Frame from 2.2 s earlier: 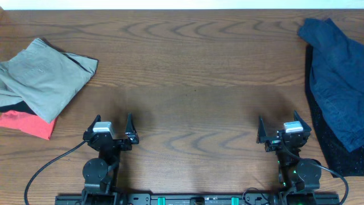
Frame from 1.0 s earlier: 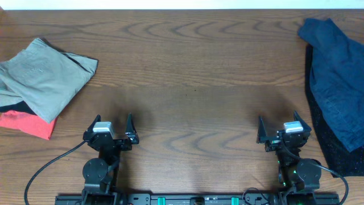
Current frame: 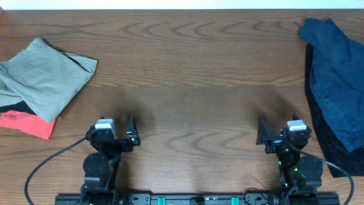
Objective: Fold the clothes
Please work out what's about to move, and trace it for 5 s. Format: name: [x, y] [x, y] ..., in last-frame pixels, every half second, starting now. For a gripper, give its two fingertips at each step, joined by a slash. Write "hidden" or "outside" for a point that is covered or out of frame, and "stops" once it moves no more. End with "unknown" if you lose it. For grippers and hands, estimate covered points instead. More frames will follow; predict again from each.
navy blue shorts: [339, 81] [339, 81] [339, 81] [339, 81] [339, 81] [339, 81] [337, 79] [289, 86] [255, 93] [243, 96] [230, 100]
robot's left gripper: [104, 117]/[133, 117] [103, 107]/[133, 106] [108, 108]/[136, 104] [109, 108]/[137, 105] [109, 108]/[137, 105] [109, 108]/[137, 105] [109, 107]/[137, 104] [109, 106]/[137, 103] [117, 104]/[144, 102] [150, 111]/[171, 109] [182, 118]/[193, 118]
robot's right gripper: [261, 118]/[292, 115] [272, 106]/[304, 105] [308, 100]/[336, 111] [325, 111]/[344, 122] [318, 111]/[338, 121] [320, 109]/[338, 118] [325, 107]/[325, 107] [258, 92]/[258, 92] [206, 102]/[221, 96] [236, 86]/[263, 85] [233, 77]/[257, 74]

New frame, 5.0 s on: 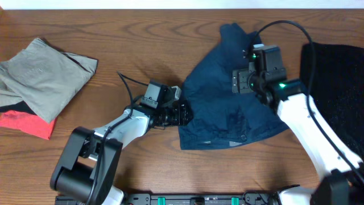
navy blue shorts: [230, 100] [231, 99] [230, 96] [231, 97] [232, 98] [223, 96] [188, 83] [174, 79] stops
robot's left gripper: [182, 118]/[193, 118] [187, 123]/[188, 123] [168, 101]/[168, 101] [133, 64]/[143, 59] [165, 116]/[182, 111] [176, 102]/[176, 102] [113, 74]/[131, 59] [133, 133]/[154, 121] [145, 132]/[148, 131] [139, 133]/[139, 132] [137, 133]/[137, 133]
robot's right gripper: [233, 77]/[257, 74] [235, 76]/[240, 75] [281, 78]/[281, 78] [264, 106]/[283, 112] [259, 94]/[283, 100] [264, 89]/[290, 95] [264, 97]/[292, 103] [255, 111]/[279, 115] [246, 106]/[261, 106] [254, 79]/[257, 79] [243, 109]/[256, 109]

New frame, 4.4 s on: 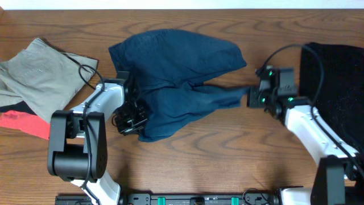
navy blue shorts: [174, 80] [175, 81] [176, 82] [177, 86] [180, 94] [183, 101] [193, 95] [183, 90] [179, 89] stops
robot's left gripper: [141, 132]/[142, 132] [137, 133]/[137, 133] [137, 133]/[137, 133] [136, 134]/[137, 133] [137, 133]/[137, 133] [136, 133]/[137, 133] [127, 99]/[128, 99] [118, 91]/[121, 88] [104, 113]/[122, 95] [107, 105]/[126, 89] [115, 111]/[134, 96]
robot's right gripper: [252, 92]/[252, 92] [244, 102]/[257, 103] [245, 107]/[260, 109] [249, 107]/[249, 107] [271, 107]/[271, 107] [299, 102]/[299, 102] [284, 63]/[284, 63] [242, 44]/[247, 44] [226, 66]/[246, 66] [226, 75]/[247, 75] [227, 77]/[247, 78]

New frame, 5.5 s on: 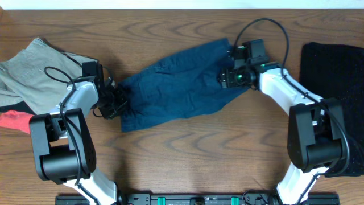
navy blue shorts: [182, 87] [179, 89] [178, 90] [186, 85] [194, 82] [195, 87] [196, 91] [193, 92] [187, 92] stops
robot's left gripper: [128, 108]/[129, 108] [132, 93]/[133, 93] [151, 79]/[152, 79] [164, 77]/[165, 77] [193, 64]/[194, 64] [193, 66]/[203, 66] [172, 56]/[186, 55] [166, 80]/[176, 79] [159, 111]/[170, 110] [154, 80]/[178, 82] [154, 86]/[172, 86]
robot's right gripper: [218, 79]/[234, 77] [193, 88]/[203, 84] [150, 117]/[162, 107] [202, 84]/[220, 79] [202, 91]/[219, 88] [208, 100]/[231, 97] [212, 83]/[236, 81] [197, 117]/[219, 113] [213, 84]/[237, 79] [219, 87]/[245, 81] [221, 91]/[247, 86]

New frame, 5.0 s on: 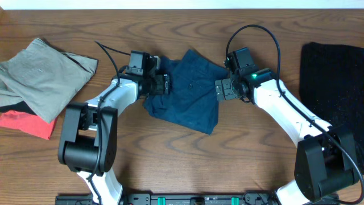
navy blue shorts: [187, 92] [165, 77] [95, 59] [49, 74] [51, 74] [49, 75] [46, 75] stops
robot's left gripper: [155, 86]/[172, 86] [168, 87]/[168, 87] [46, 50]/[47, 50] [16, 93]/[30, 76] [8, 68]/[26, 47] [75, 62]/[97, 49] [95, 72]/[117, 66] [77, 78]/[99, 68] [110, 87]/[135, 83] [104, 100]/[134, 98] [105, 116]/[136, 117]
robot's right gripper: [221, 91]/[247, 86] [222, 94]/[248, 90] [222, 95]/[248, 90] [222, 95]/[249, 91] [222, 96]/[249, 91] [223, 99]/[250, 93] [223, 102]/[250, 97] [223, 102]/[250, 98] [232, 87]/[259, 84] [249, 93]/[281, 87] [266, 141]/[299, 138]

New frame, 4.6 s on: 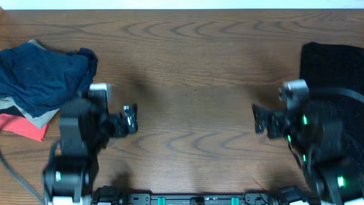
robot's left gripper: [106, 106]/[136, 106] [105, 116]/[136, 117] [105, 116]/[136, 117] [105, 116]/[136, 118] [105, 116]/[136, 118] [105, 116]/[136, 118] [100, 120]/[132, 120] [88, 120]/[120, 117] [94, 116]/[125, 114] stops
robot's right gripper: [255, 107]/[288, 102] [266, 146]/[299, 144] [274, 134]/[307, 134] [269, 112]/[303, 109] [259, 117]/[291, 112] stops

